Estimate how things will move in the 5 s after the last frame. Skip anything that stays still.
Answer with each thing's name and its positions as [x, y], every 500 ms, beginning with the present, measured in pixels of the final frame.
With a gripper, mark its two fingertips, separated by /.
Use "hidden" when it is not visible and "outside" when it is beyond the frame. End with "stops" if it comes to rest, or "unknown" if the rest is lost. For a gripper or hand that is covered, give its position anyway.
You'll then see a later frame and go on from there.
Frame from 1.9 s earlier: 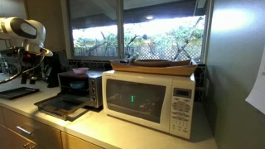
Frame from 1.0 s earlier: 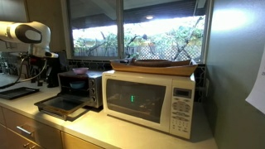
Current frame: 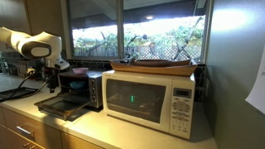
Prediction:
blue bowl: [77, 85] [77, 85] [77, 85] [77, 85] [77, 85] [77, 85] [77, 85] [74, 86] [67, 87] [63, 77] [61, 68]
gripper: [53, 93]/[51, 85] [60, 92]/[60, 83] [65, 92]/[67, 82] [66, 93]/[70, 83] [68, 93]/[72, 83] [70, 93]/[74, 84] [72, 92]/[73, 88] [71, 91]/[71, 89] [65, 93]/[65, 91] [58, 83]/[59, 82] [59, 72]/[59, 70]

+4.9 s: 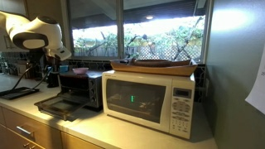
blue bowl: [60, 69] [65, 64] [72, 63] [78, 65] [79, 67] [80, 68] [80, 68] [80, 68] [79, 67] stops
gripper: [58, 74]/[58, 73] [64, 67]/[64, 66] [74, 66]/[74, 65] [78, 68]/[78, 67] [79, 68]/[79, 65] [79, 66]/[79, 61] [79, 65]/[79, 64] [78, 66]/[78, 62] [78, 70]/[78, 68] stops

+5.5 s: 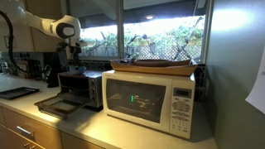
pink bowl: [78, 72] [78, 72] [78, 72] [77, 72] [77, 72] [77, 71] [76, 69] [75, 67] [78, 66] [82, 67] [83, 67]
gripper: [78, 70]/[78, 66] [79, 70]/[79, 68] [78, 70]/[78, 69] [78, 71]/[78, 69] [77, 73]/[77, 69] [77, 73]/[77, 72] [77, 70]/[77, 70] [75, 66]/[75, 66] [78, 64]/[78, 64] [83, 63]/[83, 63] [85, 64]/[85, 64]

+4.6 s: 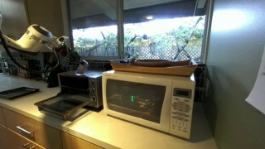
blue bowl: [81, 66] [82, 67] [82, 67] [82, 67] [81, 66] [81, 65] [79, 65] [75, 65] [71, 66] [69, 67] [69, 68]
pink bowl: [82, 67] [84, 67] [83, 67] [83, 67] [83, 66] [82, 65] [80, 65] [76, 65] [73, 65] [70, 66] [70, 67]
gripper: [84, 64]/[84, 64] [85, 64]/[85, 64] [85, 65]/[85, 65] [84, 65]/[84, 65] [85, 65]/[84, 65] [84, 61]/[84, 61] [82, 60]/[82, 60] [76, 59]/[76, 60] [70, 60]/[70, 60] [66, 59]/[66, 60] [66, 61]/[66, 61]

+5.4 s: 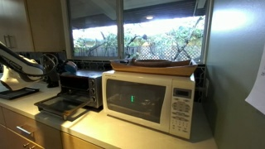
blue bowl: [70, 68] [74, 70] [78, 71] [80, 71] stops
pink bowl: [71, 67] [75, 68] [78, 69] [80, 70] [80, 71] stops
gripper: [67, 61]/[67, 62] [70, 61]/[72, 69] [80, 60]/[81, 71] [86, 59]/[85, 70] [88, 60]/[86, 70] [93, 61]/[88, 71] [93, 63]/[86, 70] [91, 55]/[83, 61] [91, 56]/[83, 61] [85, 63]/[76, 64] [80, 65]/[72, 63]

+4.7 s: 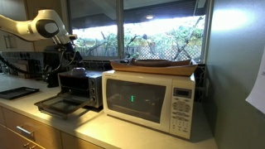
gripper: [82, 66]/[73, 65] [80, 64]/[73, 61] [77, 67]/[72, 63] [75, 71]/[72, 66] [74, 74]/[73, 68] [75, 74]/[75, 68] stops

